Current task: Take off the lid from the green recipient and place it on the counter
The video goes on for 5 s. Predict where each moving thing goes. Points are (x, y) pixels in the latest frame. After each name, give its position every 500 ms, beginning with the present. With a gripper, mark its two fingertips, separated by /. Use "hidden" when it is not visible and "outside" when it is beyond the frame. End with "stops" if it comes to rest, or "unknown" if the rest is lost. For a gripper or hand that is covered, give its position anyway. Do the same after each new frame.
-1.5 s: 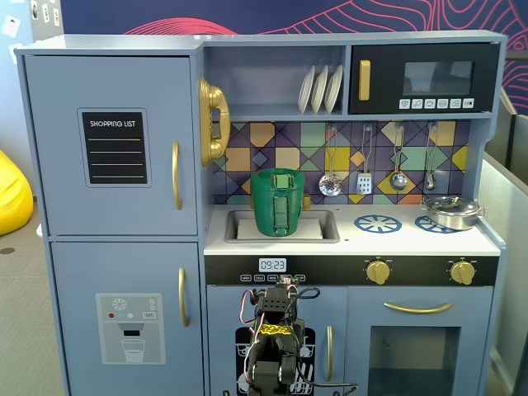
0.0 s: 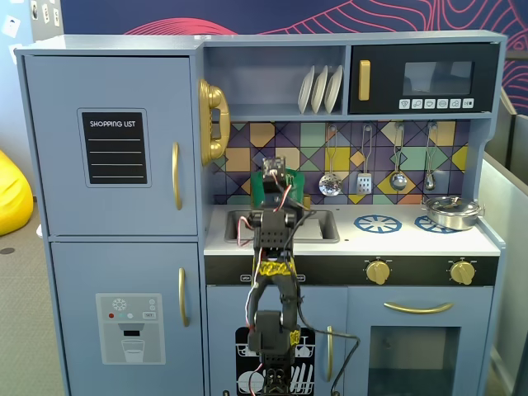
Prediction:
green round lid: (278, 179) (278, 179) (278, 179) (278, 179) (278, 179) (278, 179) (279, 179) (279, 178) (280, 178) (279, 173) (302, 166)
black robot gripper: (271, 191)/(278, 191) (267, 180)/(287, 180) (267, 181)/(290, 181) (268, 181)/(292, 181) (272, 181)/(295, 181) (273, 181)/(294, 181) (274, 180)/(293, 180) (275, 179)/(292, 179) (276, 178)/(291, 178) (276, 175)/(291, 175) (296, 170)/(310, 170)

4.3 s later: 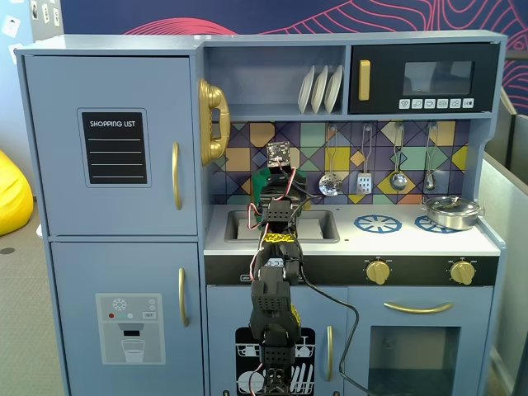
green round lid: (280, 177) (278, 167) (337, 166) (363, 184) (375, 204) (378, 220) (379, 224) stops
black robot gripper: (276, 178)/(291, 178) (275, 171)/(290, 171) (327, 168)/(342, 170) (350, 184)/(365, 186) (364, 203)/(378, 206) (367, 219)/(381, 222) (367, 224)/(382, 227) (364, 225)/(382, 228) (359, 224)/(380, 228) (345, 227)/(363, 231) (322, 244)/(334, 247)

